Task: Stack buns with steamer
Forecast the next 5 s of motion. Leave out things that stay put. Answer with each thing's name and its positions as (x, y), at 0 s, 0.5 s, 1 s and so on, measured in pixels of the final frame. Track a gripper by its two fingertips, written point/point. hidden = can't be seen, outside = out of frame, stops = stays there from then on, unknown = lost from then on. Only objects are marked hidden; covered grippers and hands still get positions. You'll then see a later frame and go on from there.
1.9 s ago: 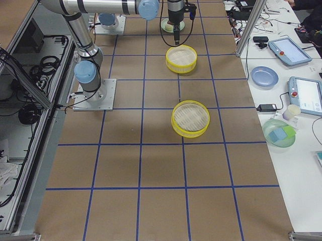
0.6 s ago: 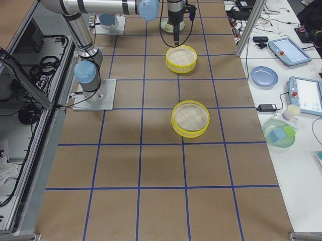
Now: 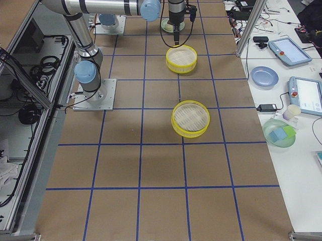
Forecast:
yellow steamer tray: (190, 119) (190, 119) (190, 119) (190, 119) (190, 119) (190, 119) (190, 119) (190, 119) (189, 117) (188, 116) (190, 98)
pale cream bun: hidden hidden hidden hidden hidden (170, 27) (176, 27) (182, 28) (182, 38) (182, 48) hidden
right gripper (near arm): (177, 45)/(177, 43) (177, 46)/(177, 43) (177, 47)/(177, 44) (180, 61)/(180, 59) (184, 90)/(185, 86) (189, 118)/(190, 114) (191, 129)/(191, 125) (193, 138)/(193, 134) (194, 136)/(194, 132) (194, 133)/(194, 130) (193, 114)/(193, 112)
left gripper (far arm): outside outside outside outside outside (168, 25)/(171, 27) (175, 25)/(177, 26) (182, 25)/(183, 27) (181, 34)/(183, 35) (181, 43)/(183, 44) (182, 38)/(187, 40)

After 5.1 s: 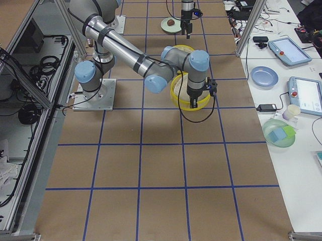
yellow steamer tray: (190, 92) (188, 75) (187, 57) (185, 48) (184, 50) stops
right gripper (near arm): (193, 108)/(193, 105) (189, 88)/(189, 86) (184, 69)/(185, 66) (181, 59)/(182, 57) (180, 61)/(181, 58) (178, 62)/(179, 60) (178, 63)/(179, 60) (178, 63)/(179, 59) (178, 63)/(180, 59) (180, 61)/(182, 57) (173, 45)/(175, 41)
left gripper (far arm): (183, 35)/(188, 39) outside outside outside outside (172, 21)/(175, 23) outside outside outside outside outside

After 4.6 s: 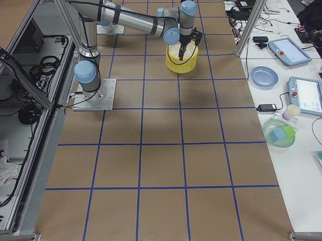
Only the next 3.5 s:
brown bun: hidden (185, 30) (184, 35) (183, 44) (184, 48) (185, 51) stops
right gripper (near arm): (181, 60)/(182, 56) (172, 42)/(173, 39) (168, 34)/(169, 31) (169, 32)/(169, 29) (171, 31)/(171, 28) stops
left gripper (far arm): outside (182, 28)/(187, 30) (182, 31)/(188, 33) (183, 36)/(188, 37) outside outside outside outside

